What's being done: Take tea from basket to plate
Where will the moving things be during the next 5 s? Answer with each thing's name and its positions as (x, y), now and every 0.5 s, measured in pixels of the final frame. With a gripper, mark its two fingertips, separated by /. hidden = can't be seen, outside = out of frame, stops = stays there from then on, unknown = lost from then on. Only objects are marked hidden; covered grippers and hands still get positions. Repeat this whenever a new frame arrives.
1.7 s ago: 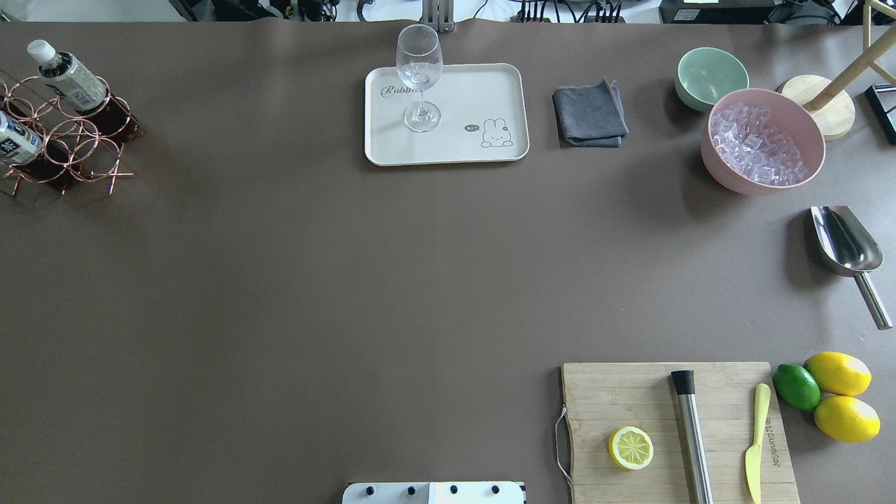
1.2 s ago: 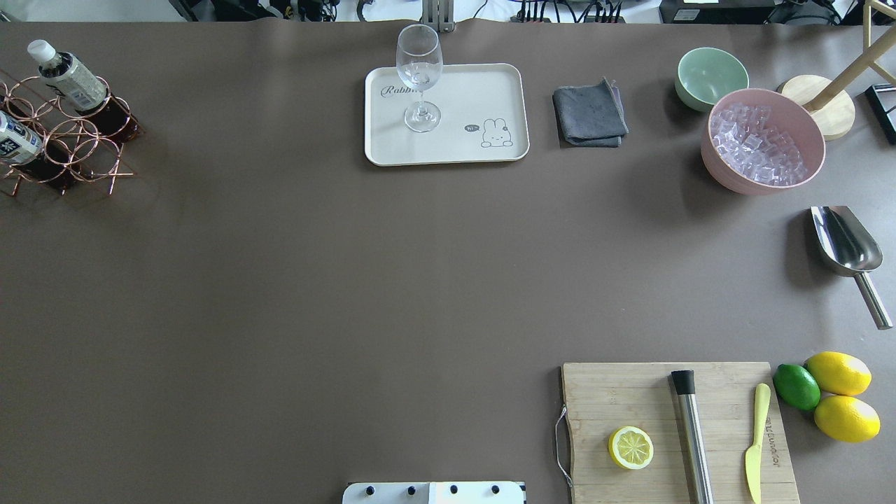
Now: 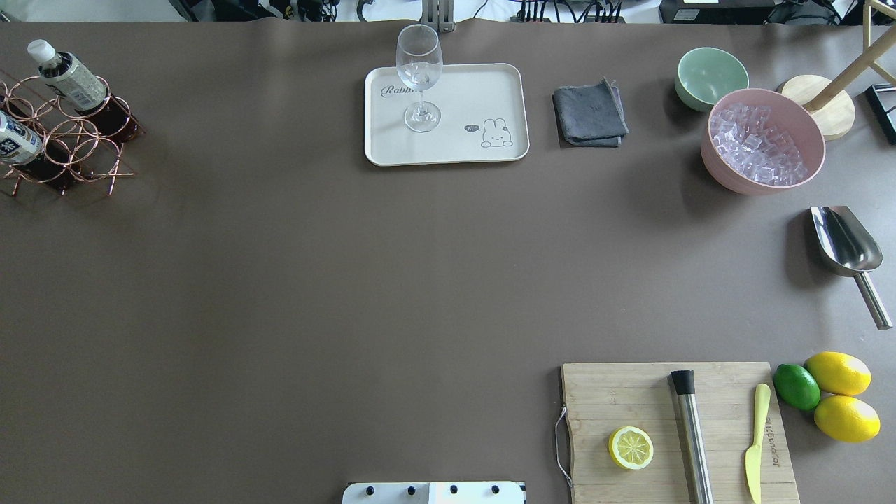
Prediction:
copper wire basket: (53, 132) (53, 132) (58, 127) (63, 123) (71, 120) (141, 145) (210, 169) (282, 211) (358, 259) (417, 277) (429, 282)
tea bottle with white cap: (85, 92) (85, 92) (90, 85) (96, 76) (106, 71) (191, 104) (276, 137) (351, 179) (424, 223) (475, 234) (488, 237)
tea bottle with white cap: (28, 150) (28, 150) (28, 142) (29, 135) (34, 129) (118, 156) (202, 182) (281, 225) (358, 275) (416, 293) (429, 298)
tea bottle with white cap: (8, 106) (8, 106) (8, 101) (7, 95) (10, 91) (82, 108) (154, 126) (227, 168) (302, 218) (354, 236) (364, 242)
robot's left gripper: outside outside outside outside outside outside/(20, 14) (143, 45)/(140, 62) (249, 101)/(247, 118) (345, 160)/(345, 177) (391, 204)/(393, 222) (400, 217)/(402, 234)
robot's right gripper: outside outside outside outside outside outside outside outside outside outside (895, 173)/outside

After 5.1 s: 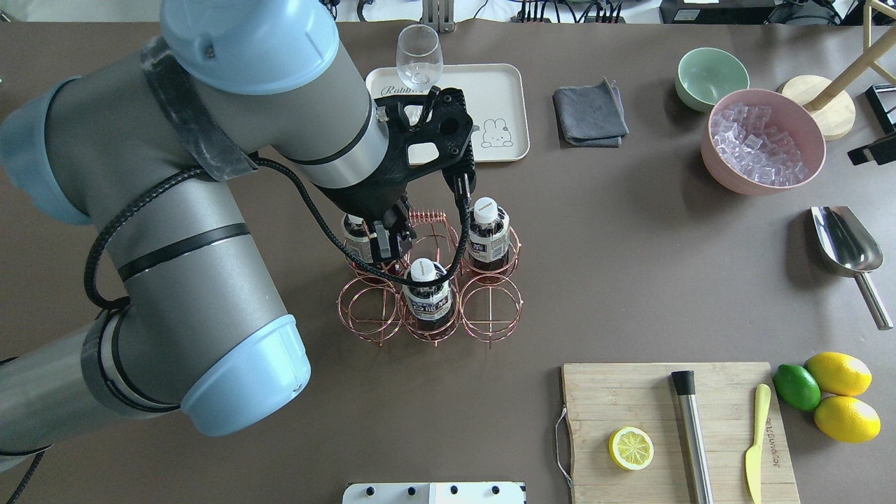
robot's right gripper: (853, 158)/(894, 132) (687, 131)/(723, 102) (597, 133)/(635, 103) (543, 129)/(587, 100) (509, 160)/(555, 133) (480, 189)/(531, 162) (466, 217)/(518, 189) (468, 223)/(515, 196) (473, 220)/(507, 197) (475, 216)/(501, 198) (473, 213)/(497, 196)

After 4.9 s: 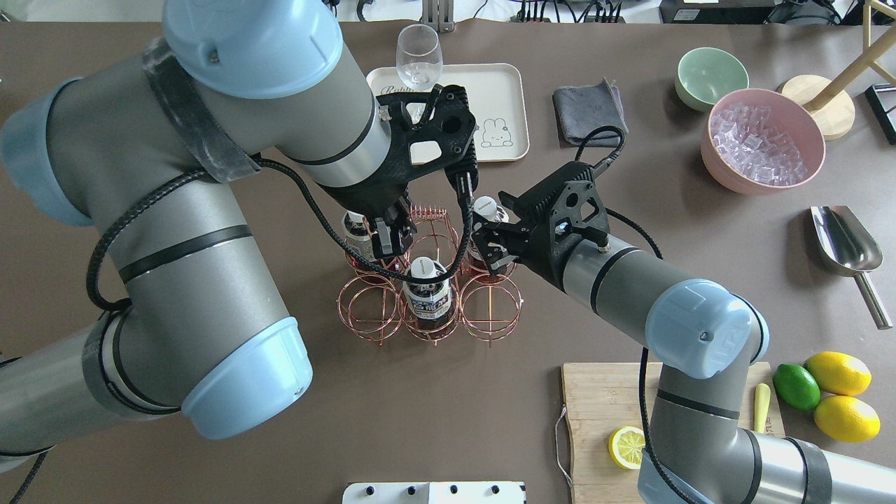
tea bottle with white cap: (487, 235) (487, 234) (499, 208) (511, 182) (539, 147) (573, 110) (563, 78) (536, 51) (511, 51) (500, 68) (494, 78)
robot's right gripper: (473, 215)/(500, 196) (475, 211)/(493, 198) (472, 199)/(492, 187) (486, 149)/(508, 137) (531, 85)/(554, 75) (578, 45)/(600, 36) (564, 19)/(583, 13) outside (510, 2)/outside (498, 20)/(516, 17) (490, 31)/(509, 28)

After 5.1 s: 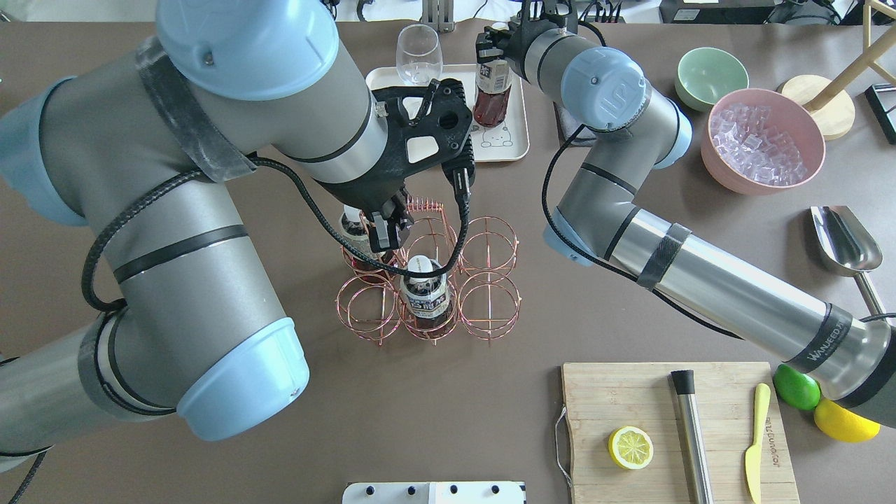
copper wire basket: (428, 277) (428, 276) (417, 252) (375, 207) (297, 170) (208, 149) (118, 129) (59, 118) (39, 118) (32, 135) (36, 128)
tea bottle with white cap: (426, 294) (424, 293) (414, 271) (372, 226) (292, 185) (189, 163) (85, 141) (22, 133) (11, 143) (6, 167) (12, 157)
tea bottle with white cap: (361, 237) (360, 235) (348, 220) (307, 181) (235, 139) hidden hidden hidden hidden hidden hidden
robot's left gripper: (401, 205)/(402, 223) (399, 201)/(400, 219) (375, 173)/(378, 191) (328, 118)/(331, 137) (219, 53)/(220, 72) (66, 3)/(66, 22) outside outside outside outside outside
robot's right gripper: (489, 33)/(509, 28) (473, 39)/(523, 28) (479, 36)/(531, 24) (549, 52)/(609, 39) (666, 131)/(728, 120) (835, 153)/outside outside outside outside outside outside

